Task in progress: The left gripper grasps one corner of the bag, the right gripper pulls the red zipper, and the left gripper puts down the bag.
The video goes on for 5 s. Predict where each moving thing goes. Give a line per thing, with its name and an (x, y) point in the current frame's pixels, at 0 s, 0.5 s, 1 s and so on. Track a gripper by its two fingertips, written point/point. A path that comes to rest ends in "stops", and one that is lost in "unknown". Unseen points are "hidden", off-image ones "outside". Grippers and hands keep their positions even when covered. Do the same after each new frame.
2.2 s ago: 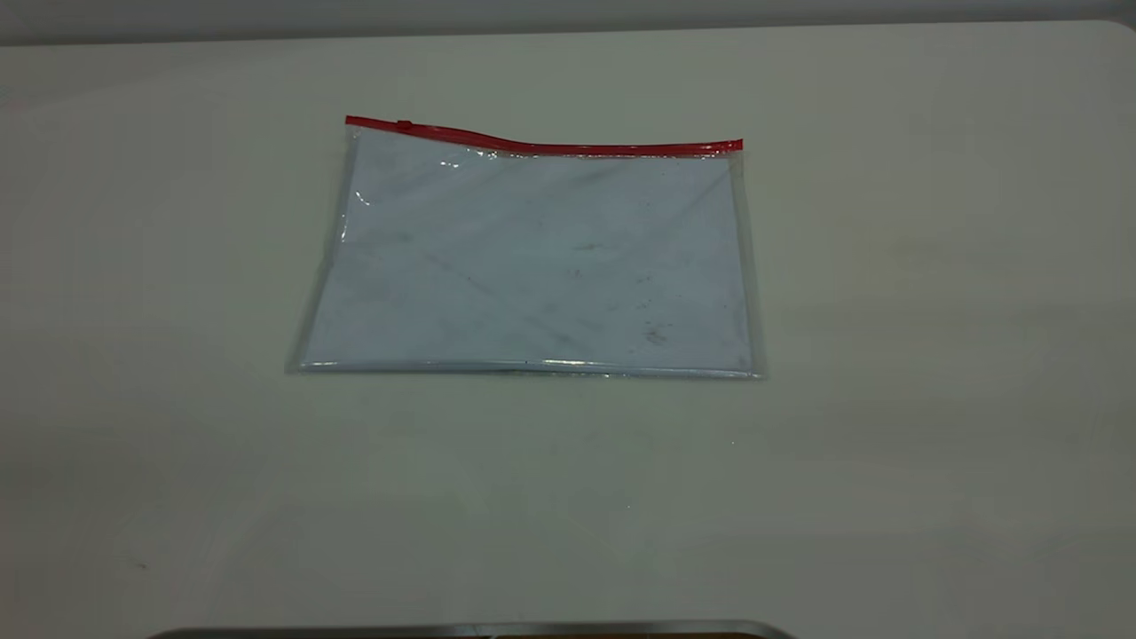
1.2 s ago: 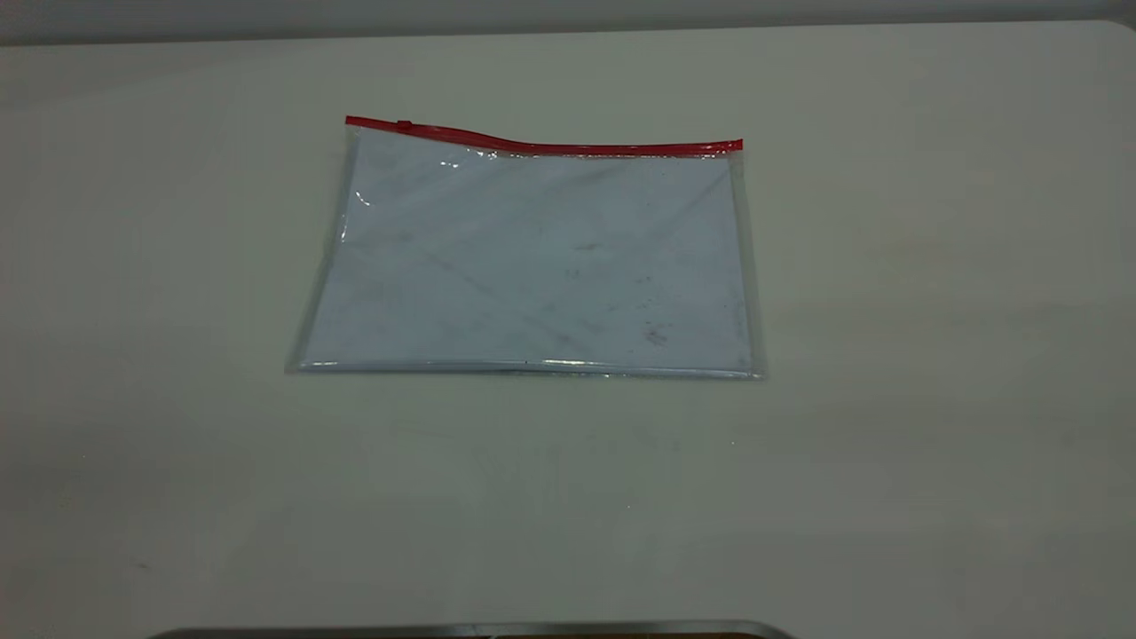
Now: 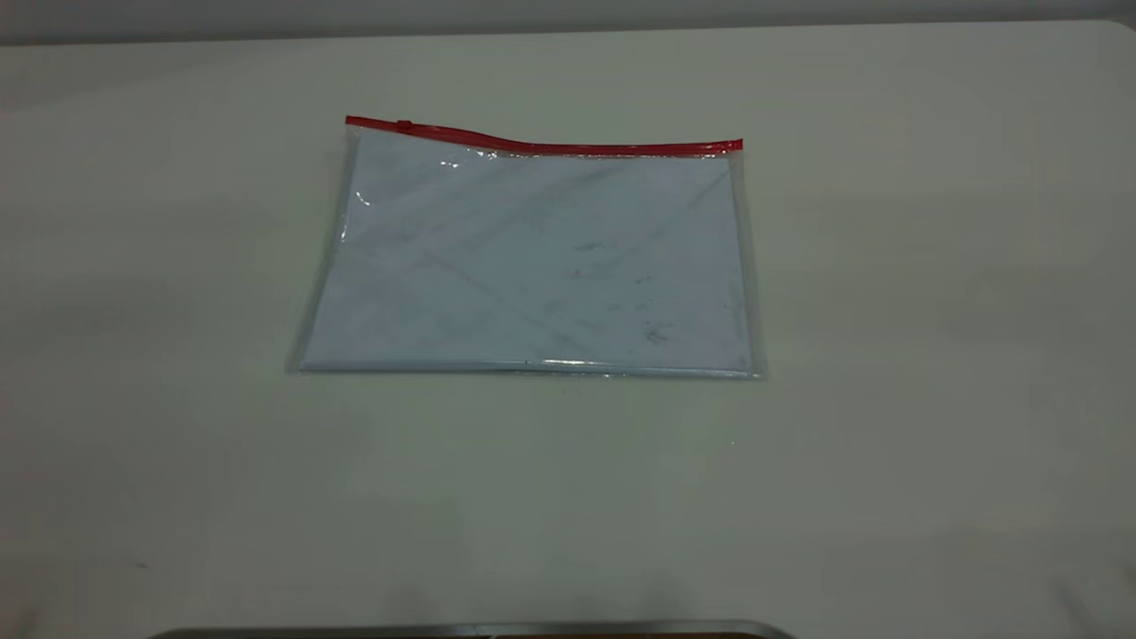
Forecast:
clear plastic bag with red zipper: (533, 256) (533, 256) (533, 256) (533, 256) (533, 256) (533, 254) (551, 258) (571, 279) (588, 306) (591, 315) (591, 318)
robot's left gripper: outside outside (113, 73)/(183, 75) (281, 111)/(325, 102) (335, 157)/(371, 143) (372, 171)/(399, 153) (409, 163)/(411, 163) (449, 160)/(449, 162) (476, 165)/(476, 168) (485, 171)/(484, 174) (484, 169)/(484, 172)
robot's right gripper: outside outside outside (715, 37)/(762, 37) (714, 36)/(761, 38) (711, 30)/(759, 34) (629, 15)/(668, 14) (538, 69)/(561, 63) (470, 94)/(493, 84) (471, 120)/(494, 110) (474, 122)/(494, 113)

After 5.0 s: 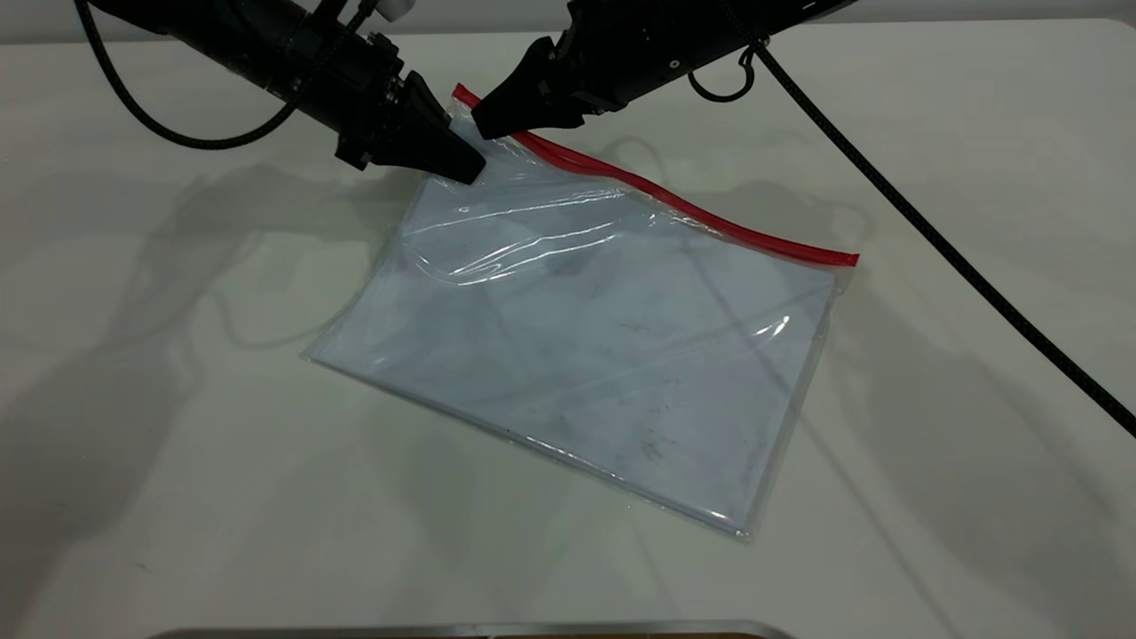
clear plastic bag with red zipper: (591, 318) (589, 308) (586, 299) (548, 249) (505, 197) (485, 185) (484, 188) (483, 195) (500, 231) (538, 289) (550, 318)
robot's left gripper: (484, 169)/(484, 172) (486, 166)/(486, 169) (490, 147)/(490, 150) (456, 79)/(456, 81) (421, 10)/(422, 11) (414, 0)/(415, 1) outside/(415, 0) (415, 7)/(416, 8) (421, 37)/(422, 38) (476, 136)/(489, 128) outside
robot's right gripper: (474, 122)/(494, 113) (480, 122)/(494, 115) (493, 115)/(494, 114) (526, 88)/(528, 87) (607, 103)/(608, 102) (694, 174)/(696, 173) (722, 204)/(724, 203) (731, 218)/(733, 218) (716, 89)/(730, 88) outside outside

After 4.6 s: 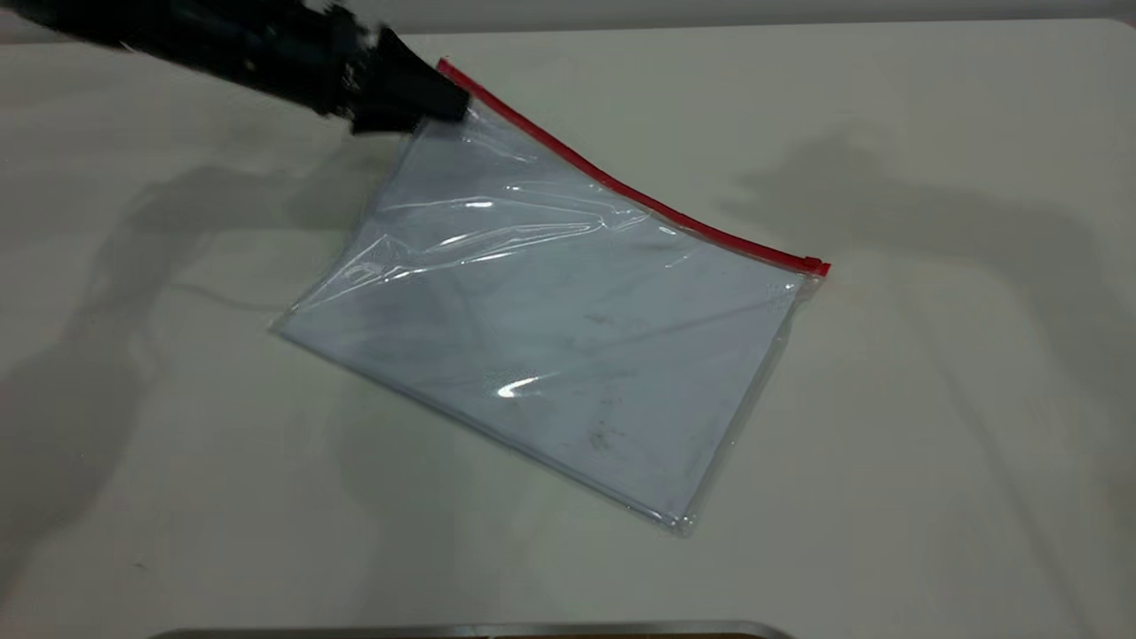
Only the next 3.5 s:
robot's left gripper: (454, 119)/(469, 103) outside outside outside outside outside outside outside

